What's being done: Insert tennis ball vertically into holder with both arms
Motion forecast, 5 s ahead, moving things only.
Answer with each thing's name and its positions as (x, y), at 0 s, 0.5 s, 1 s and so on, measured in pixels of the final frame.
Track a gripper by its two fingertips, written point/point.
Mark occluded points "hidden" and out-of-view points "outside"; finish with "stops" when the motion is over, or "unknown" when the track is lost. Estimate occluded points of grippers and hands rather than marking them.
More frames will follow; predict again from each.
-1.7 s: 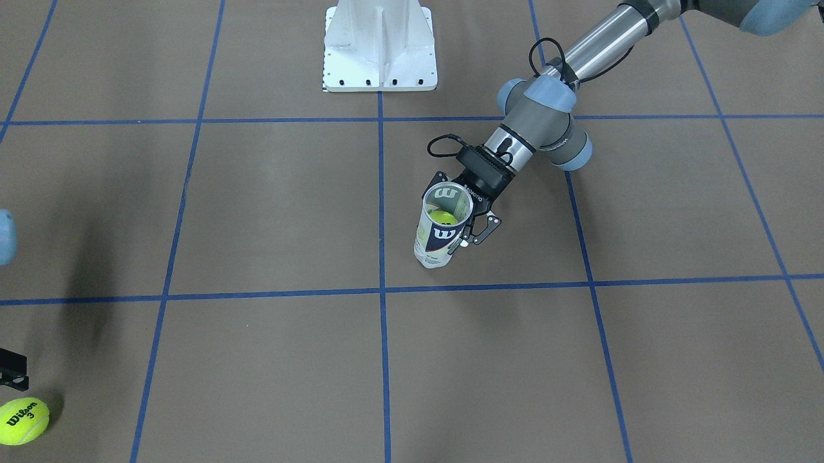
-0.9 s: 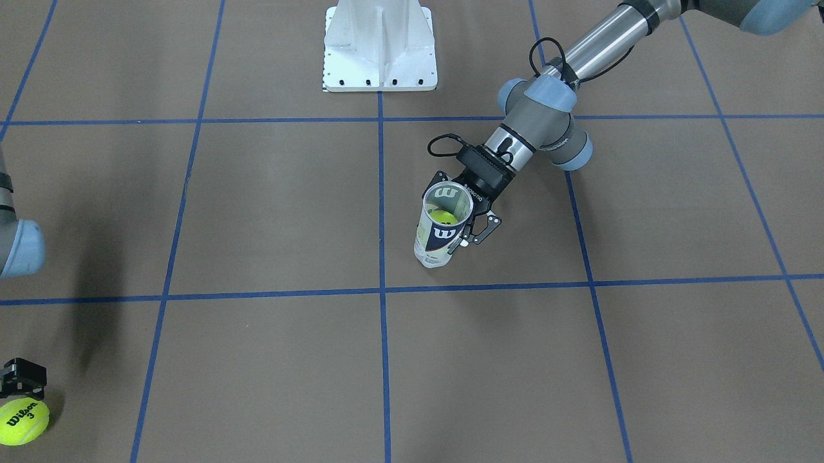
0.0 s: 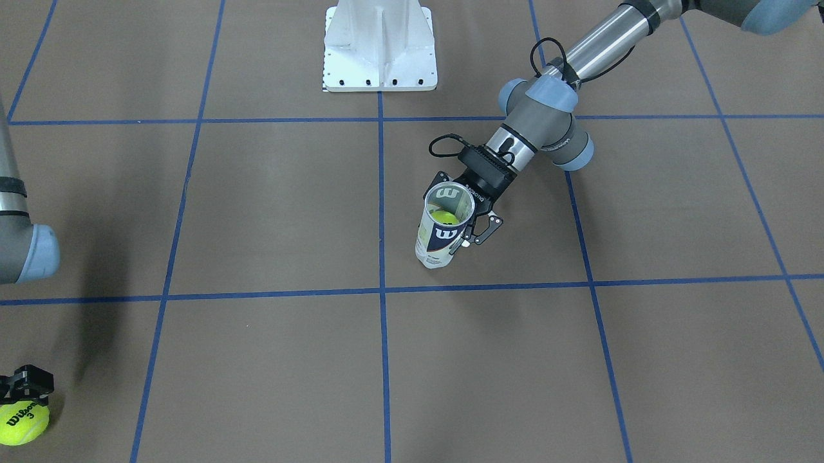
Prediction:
yellow tennis ball: (22, 421) (22, 421) (21, 430) (30, 404) (112, 333) (265, 244) (401, 188) (428, 195) (448, 200) stops
robot's right gripper: (42, 402)/outside (49, 406)/outside (46, 418)/outside (38, 413)/outside (149, 316)/(98, 327) (333, 207)/(289, 215) (435, 188)/(392, 194) (468, 193)/(425, 199) (471, 194)/(428, 199) (481, 186)/(421, 193) (476, 185)/(436, 190)

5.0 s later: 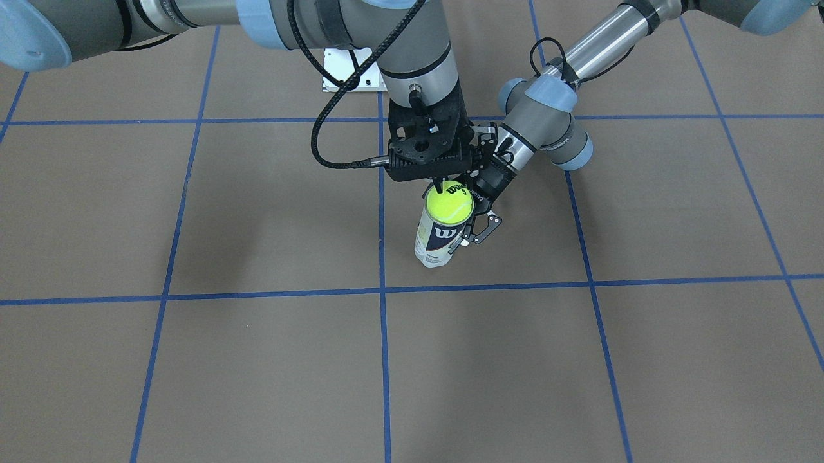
yellow tennis ball: (449, 202) (448, 205) (447, 208) (445, 215) (442, 223) stops
robot's left gripper: (448, 253)/(421, 230) (448, 253)/(421, 229) (447, 253)/(420, 229) (448, 253)/(420, 229) (450, 253)/(419, 226) (455, 253)/(419, 222) (456, 252)/(421, 221) (465, 248)/(429, 217) (462, 241)/(427, 209) (470, 230)/(435, 198) (474, 195)/(441, 163)
robot's right gripper: (476, 185)/(436, 190) (453, 195)/(453, 195) (450, 204)/(450, 204) (464, 201)/(436, 205) (470, 196)/(408, 204) (456, 201)/(393, 210) (441, 212)/(376, 219) (434, 217)/(369, 224) (416, 226)/(351, 233) (408, 230)/(343, 236) (385, 236)/(321, 242)

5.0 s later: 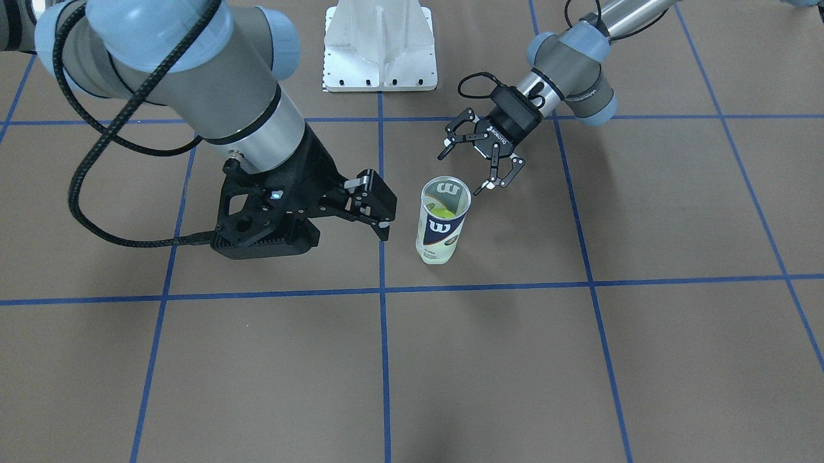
robot's left gripper: (474, 195)/(441, 163) (525, 164)/(494, 130) (624, 192)/(584, 159) (764, 228)/(708, 207) outside/(796, 196) outside outside outside stops
robot's right gripper: (385, 236)/(321, 242) (234, 254)/(175, 263) (71, 272)/(10, 288) outside outside outside outside outside stops

